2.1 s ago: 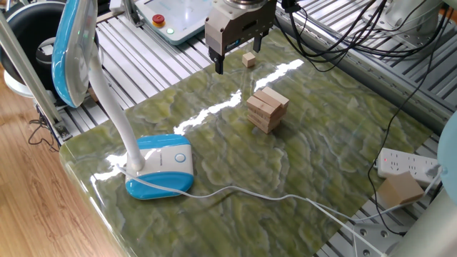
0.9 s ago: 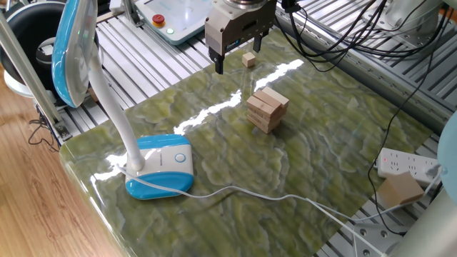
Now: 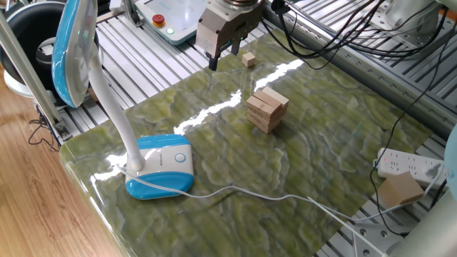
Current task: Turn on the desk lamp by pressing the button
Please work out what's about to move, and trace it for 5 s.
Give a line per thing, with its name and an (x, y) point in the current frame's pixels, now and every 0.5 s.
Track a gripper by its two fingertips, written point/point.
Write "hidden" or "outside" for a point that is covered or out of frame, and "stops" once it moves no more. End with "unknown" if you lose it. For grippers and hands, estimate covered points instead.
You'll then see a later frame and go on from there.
gripper: (222, 58)/(224, 57) (222, 59)/(224, 57) (226, 55)/(228, 53) (212, 53)/(214, 51) (190, 58)/(191, 57) (183, 65)/(184, 63) (177, 84)/(179, 82) (179, 106)/(180, 104) (183, 122)/(184, 120) (188, 133)/(188, 130) (187, 130)/(187, 127)

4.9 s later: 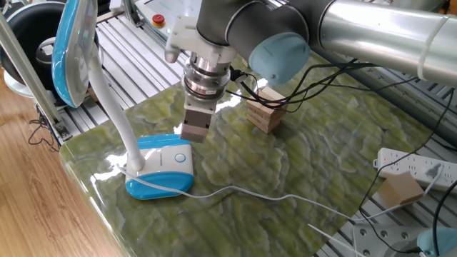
gripper: (188, 131)/(189, 129) (185, 129)/(186, 127) (185, 129)/(186, 126) (186, 131)/(186, 128) (184, 133)/(185, 131) (181, 132)/(182, 129) (168, 131)/(169, 129) (167, 134)/(168, 132) (170, 138)/(170, 136) (185, 148)/(186, 145) (189, 154)/(190, 151)

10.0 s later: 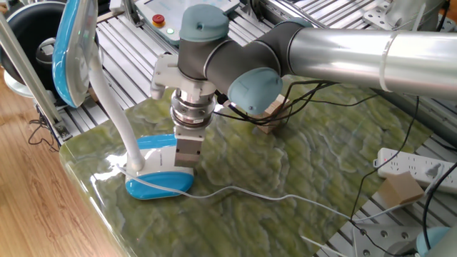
gripper: (184, 155)/(184, 153) (185, 156)/(185, 154) (197, 151)/(198, 148) (189, 145)/(190, 143) (177, 145)/(178, 142) (174, 145)/(175, 143) (175, 146)/(176, 144) (178, 150)/(178, 147) (177, 152)/(178, 150) stops

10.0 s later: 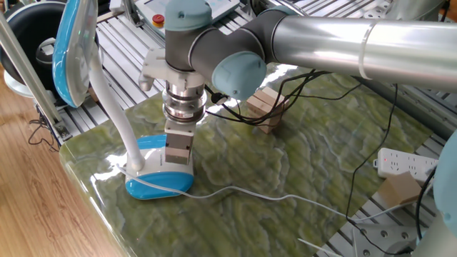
gripper: (180, 155)/(181, 153) (180, 155)/(181, 153) (183, 151)/(184, 149) (174, 149)/(175, 147) (179, 146)/(180, 144) (184, 132)/(185, 130) (198, 137)/(199, 135) (191, 137)/(192, 135) (181, 129)/(183, 127) (187, 121)/(189, 119) (190, 112)/(192, 111)

